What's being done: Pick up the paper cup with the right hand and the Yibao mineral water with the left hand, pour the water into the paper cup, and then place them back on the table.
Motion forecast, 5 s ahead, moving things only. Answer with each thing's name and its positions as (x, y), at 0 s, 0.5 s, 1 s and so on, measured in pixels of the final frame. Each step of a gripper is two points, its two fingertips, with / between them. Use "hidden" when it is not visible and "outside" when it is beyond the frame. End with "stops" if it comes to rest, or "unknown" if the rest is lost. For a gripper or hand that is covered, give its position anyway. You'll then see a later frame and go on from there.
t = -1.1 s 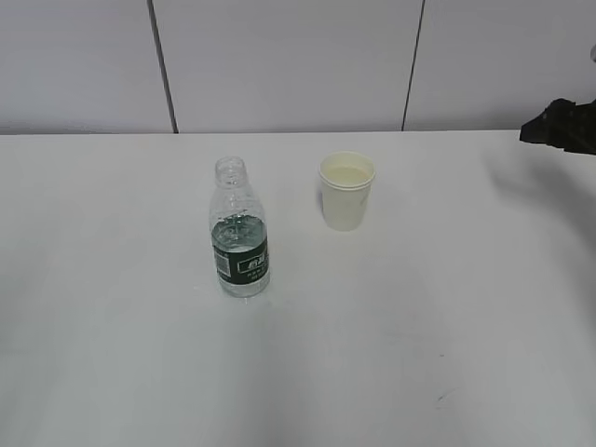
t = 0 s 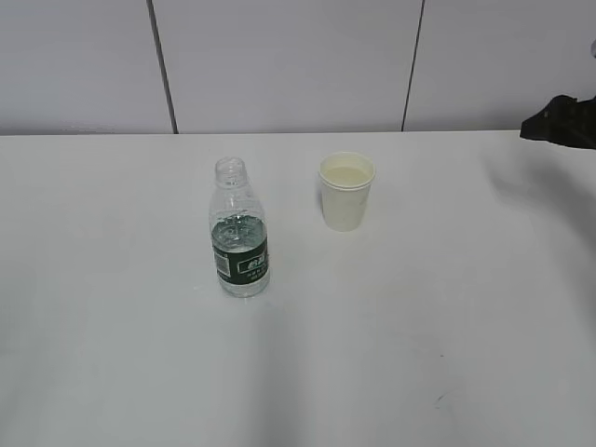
robot's right gripper: (525, 136)/(562, 141) (535, 134)/(574, 141) (559, 177)/outside outside outside outside stops

